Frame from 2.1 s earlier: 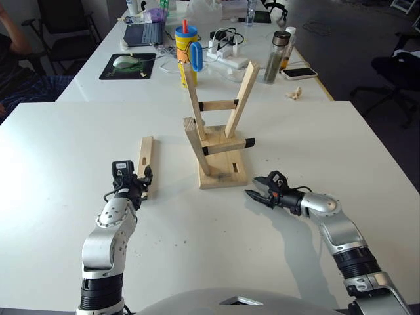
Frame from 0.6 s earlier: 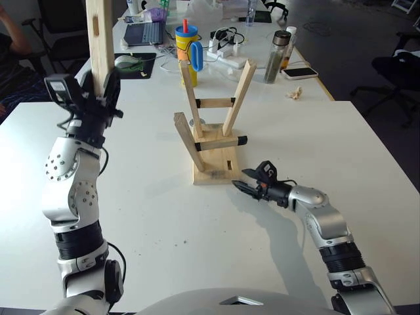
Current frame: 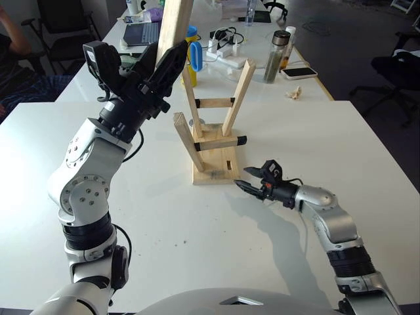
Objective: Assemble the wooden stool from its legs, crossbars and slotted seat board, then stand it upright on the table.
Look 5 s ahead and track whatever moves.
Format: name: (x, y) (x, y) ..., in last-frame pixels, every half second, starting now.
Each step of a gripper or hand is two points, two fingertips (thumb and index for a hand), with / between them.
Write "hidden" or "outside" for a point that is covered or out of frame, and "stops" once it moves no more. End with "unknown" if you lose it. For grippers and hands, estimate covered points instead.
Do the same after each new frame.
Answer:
wooden stool leg with slot: (175, 25) (209, 30) (260, 70) (287, 129) (277, 141) (274, 151) (264, 157) (253, 147) (240, 143) (233, 143) (228, 143)
wooden stool frame with slotted seat: (214, 133) (205, 134) (201, 135) (201, 135) (201, 135) (201, 135) (201, 135) (201, 135) (198, 133) (196, 134) (195, 134)
left gripper: (156, 43)/(186, 41) (184, 65)/(211, 68) (212, 116)/(231, 127) (227, 163)/(242, 179) (223, 171)/(236, 186) (224, 174)/(235, 189) (222, 172)/(231, 186) (201, 180)/(215, 193) (203, 180)/(216, 194) (204, 179)/(217, 193) (204, 178)/(218, 191)
right gripper: (234, 180)/(243, 169) (219, 192)/(227, 179) (265, 172)/(268, 165) (300, 131)/(279, 137) (304, 121)/(278, 123) (289, 129)/(275, 129) (276, 137)/(272, 134) (259, 134)/(260, 126) (240, 139)/(242, 124) (231, 140)/(232, 124) (224, 139)/(225, 124)

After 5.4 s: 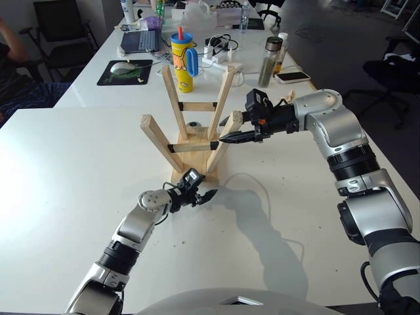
wooden stool leg with slot: (224, 142) (219, 142) (216, 142) stops
left gripper: (204, 177)/(218, 190) (179, 97)/(197, 121) (174, 76)/(190, 102) (181, 79)/(200, 102) (169, 159)/(189, 167) (171, 171)/(190, 174) (173, 169)/(191, 173) (174, 169)/(192, 172) (174, 168)/(192, 171) (175, 166)/(193, 169) (176, 163)/(193, 166)
right gripper: (219, 139)/(219, 124) (214, 138)/(215, 123) (211, 138)/(213, 124) (208, 140)/(210, 125) (205, 136)/(207, 123) (203, 136)/(207, 123) (226, 51)/(230, 46) (220, 38)/(223, 36) (190, 103)/(192, 100) (194, 126)/(196, 123) (197, 148)/(199, 146)
hand on the left: (1, 114)/(2, 119) (1, 114)/(3, 118) (3, 114)/(5, 119) (2, 116)/(4, 121) (3, 113)/(5, 119) (6, 113)/(8, 119) (10, 109)/(13, 116) (13, 106)/(17, 114) stops

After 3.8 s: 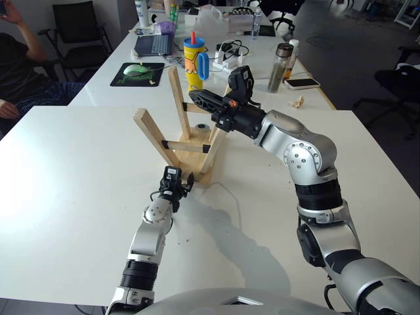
wooden stool leg with slot: (215, 144) (214, 144) (214, 144) (214, 143) (221, 132) (222, 132) (224, 131) (212, 130) (201, 129) (187, 130) (166, 140)
wooden stool frame with slotted seat: (190, 136) (192, 134) (193, 132) (195, 130) (194, 125) (194, 124) (196, 123) (196, 121) (196, 120) (194, 120) (187, 127)
left gripper: (174, 169)/(192, 172) (175, 166)/(193, 170) (175, 164)/(193, 167) (176, 162)/(194, 165) (169, 164)/(185, 166) (127, 130)/(129, 129) (144, 112)/(147, 112) (151, 132)/(154, 133) (159, 152)/(162, 153) (162, 166)/(164, 168) (147, 158)/(150, 160)
right gripper: (189, 94)/(191, 91) (192, 117)/(194, 114) (196, 139)/(198, 137) (199, 162)/(201, 159) (220, 142)/(222, 140) (261, 118)/(264, 118) (247, 96)/(250, 95) (243, 110)/(245, 109) (238, 124)/(240, 123) (225, 135)/(227, 133) (177, 129)/(179, 127)
hand on the left: (14, 106)/(18, 114) (13, 106)/(17, 114) (12, 106)/(15, 113) (10, 106)/(14, 113) (6, 107)/(8, 113) (4, 106)/(6, 112) stops
hand on the right: (2, 17)/(6, 2) (1, 14)/(4, 1) (1, 11)/(3, 1) (0, 8)/(1, 0) outside outside outside outside outside outside outside

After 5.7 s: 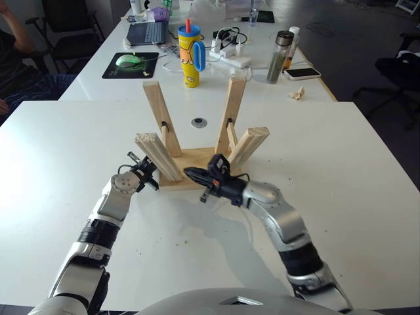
wooden stool leg with slot: (159, 157) (158, 158) (162, 147) (164, 135) (164, 125) (162, 127) (161, 129) hidden hidden (165, 138) (171, 133)
wooden stool frame with slotted seat: (199, 146) (199, 146) (203, 145) (203, 145) (198, 148) (195, 151) (193, 151) (195, 145) (196, 138) (198, 119) (205, 111)
left gripper: (152, 162)/(154, 164) (136, 184)/(139, 185) (151, 184)/(153, 186) (155, 179)/(156, 182) (145, 171)/(146, 177) (137, 170)/(140, 185) (132, 164)/(136, 183) (132, 154)/(135, 165) (131, 143)/(135, 148) (127, 127)/(127, 132) (147, 156)/(149, 166)
right gripper: (184, 171)/(185, 168) (264, 180)/(266, 179) (256, 178)/(258, 176) (252, 172)/(253, 169) (249, 172)/(251, 165) (240, 188)/(246, 171) (238, 186)/(245, 167) (245, 158)/(251, 146) (252, 130)/(256, 125) (249, 101)/(254, 108) (262, 131)/(266, 133)

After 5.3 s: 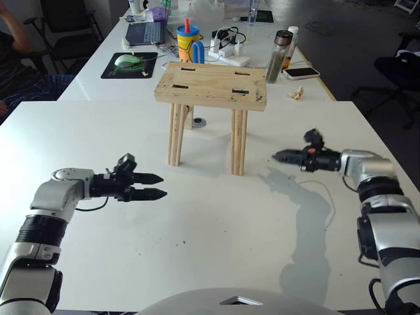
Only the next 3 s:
wooden stool leg with slot: (176, 129) (176, 118) (177, 108) stops
wooden stool frame with slotted seat: (210, 108) (207, 96) (205, 85) stops
left gripper: (164, 180)/(167, 194) (157, 147)/(160, 154) (155, 119)/(157, 121) (171, 113)/(173, 114) (186, 107)/(188, 108) (182, 108)/(185, 108) (173, 110)/(176, 110)
right gripper: (272, 157)/(276, 154) (248, 137)/(251, 134) (231, 122)/(233, 120) (246, 126)/(248, 125) (260, 131)/(263, 130) (255, 129)/(257, 129) (244, 126)/(247, 125)
hand on the left: (5, 105)/(8, 111) (3, 107)/(5, 112) (9, 103)/(11, 108) (49, 75)/(51, 80) (88, 47)/(91, 53) (111, 48)/(115, 53) (130, 56)/(136, 60)
hand on the right: outside outside outside outside (92, 33)/(102, 34) (114, 29)/(124, 28) (142, 25)/(150, 20)

